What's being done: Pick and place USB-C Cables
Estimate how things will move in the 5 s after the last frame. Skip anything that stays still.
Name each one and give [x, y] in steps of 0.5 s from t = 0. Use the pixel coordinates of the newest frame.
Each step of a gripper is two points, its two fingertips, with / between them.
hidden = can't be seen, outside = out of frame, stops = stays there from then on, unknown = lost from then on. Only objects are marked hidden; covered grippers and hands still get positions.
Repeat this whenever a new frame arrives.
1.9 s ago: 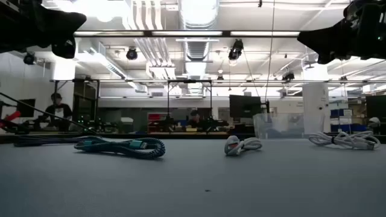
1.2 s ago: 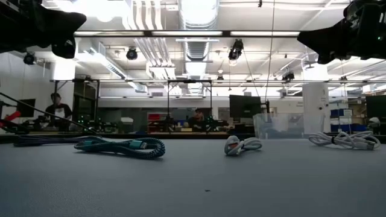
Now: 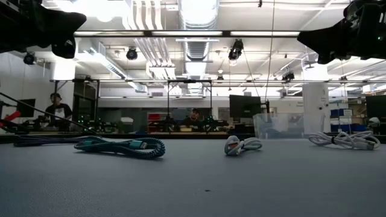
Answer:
robot's left gripper: [82, 23]/[82, 23] [82, 23]/[82, 23] [83, 23]/[83, 23] outside outside stops
robot's right gripper: [296, 48]/[295, 49] [294, 48]/[293, 49] [294, 47]/[293, 50] [296, 31]/[295, 34] [292, 11]/[290, 15] [269, 1]/[268, 4] [232, 21]/[232, 24] [226, 63]/[226, 66] [236, 95]/[234, 95] [234, 118]/[230, 118] [248, 127]/[235, 126]

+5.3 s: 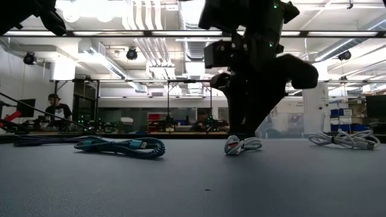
white coiled cable with orange connector: [242, 145] [244, 145] [246, 143] [248, 109] [258, 91] [275, 96] [282, 101] [282, 101] [284, 107] [282, 119] [283, 126]
robot's right gripper: [248, 136]/[236, 133] [248, 153]/[241, 151] [247, 147]/[245, 147] [244, 107]/[243, 107] [261, 93]/[261, 93] [276, 101]/[276, 100] [282, 103]/[282, 103] [282, 104]/[282, 103] [283, 109]/[283, 109] [281, 124]/[281, 123] [281, 129]/[281, 128]

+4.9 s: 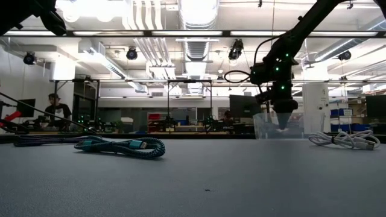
white coiled cable with orange connector: [282, 127] [284, 126] [285, 127] [285, 130] [286, 132] stops
robot's right gripper: [282, 129]/[282, 129] [284, 128]/[284, 128] [282, 128]/[282, 128] [286, 133]/[286, 133] [286, 134]/[286, 133] [285, 133]/[286, 133] [279, 125]/[281, 125] [263, 83]/[265, 84] [258, 61]/[258, 63] [260, 76]/[260, 79] [269, 86]/[268, 89]

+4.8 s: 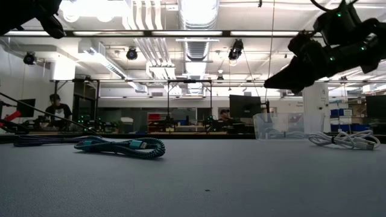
robot's left gripper: outside outside outside outside outside outside outside outside [145, 16]/[145, 16] [126, 81]/[126, 81] [120, 126]/[111, 126]
robot's right gripper: [265, 82]/[264, 84] [273, 85]/[272, 87] [275, 74]/[274, 76] [279, 69]/[277, 71] [282, 66]/[280, 69] [284, 62]/[282, 64] [285, 64]/[282, 67] [284, 64]/[282, 67] [285, 65]/[282, 68] [284, 68]/[282, 71] [284, 69]/[283, 70]

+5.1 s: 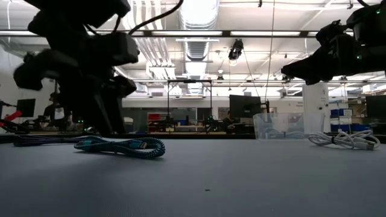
teal braided cable: [120, 147] [120, 147] [123, 146] [160, 105] [190, 31] [192, 1] [197, 1] [203, 1] stops
robot's left gripper: [123, 131]/[111, 132] [123, 143]/[108, 148] [116, 145]/[115, 145] [155, 107]/[154, 108] [196, 20]/[195, 20] outside outside outside outside outside outside
robot's right gripper: [284, 69]/[283, 70] [284, 69]/[283, 71] [285, 71]/[283, 72] [285, 71]/[283, 73] [285, 65]/[283, 67] [287, 44]/[285, 47] [289, 29]/[286, 33] [277, 22]/[274, 26] outside/[258, 2] outside outside

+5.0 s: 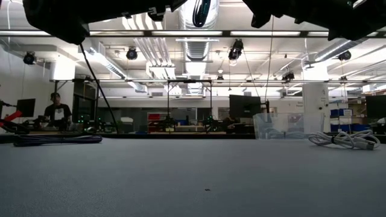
teal braided cable: [203, 1] [204, 2] [206, 3] [207, 3] [207, 4] [207, 6] [206, 9] [203, 17] [202, 21] [202, 22] [202, 27]
robot's left gripper: outside outside outside outside [204, 1]/[204, 0] [203, 2]/outside [202, 3]/[204, 2] [203, 13]/[204, 13] [202, 20]/[203, 19] stops
robot's right gripper: outside outside outside outside outside outside outside outside outside [191, 5]/[191, 6] [192, 8]/[192, 9]

